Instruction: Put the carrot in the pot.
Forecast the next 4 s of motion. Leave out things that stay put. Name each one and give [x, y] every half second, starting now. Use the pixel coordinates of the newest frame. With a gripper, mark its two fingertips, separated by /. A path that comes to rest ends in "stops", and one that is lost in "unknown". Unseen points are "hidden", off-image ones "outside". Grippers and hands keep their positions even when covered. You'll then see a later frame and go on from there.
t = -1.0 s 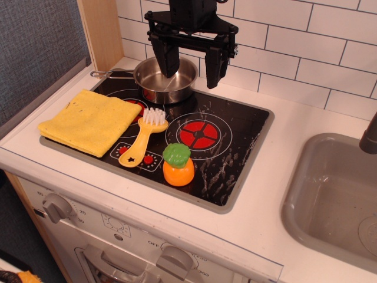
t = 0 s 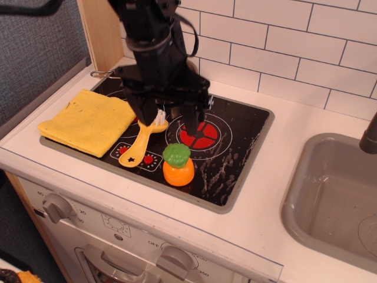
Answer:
orange toy carrot with green top: [178, 165] [183, 169] [187, 173] [189, 127] [191, 70] [175, 68] [170, 76] stops
black robot gripper: [147, 125]/[192, 135] [157, 151]/[195, 162] [167, 176]/[198, 189] [170, 129]/[201, 138] [174, 76]/[204, 80] [159, 73]/[187, 76] [153, 78]/[184, 81] [145, 87]/[182, 91] [137, 96]/[179, 101]

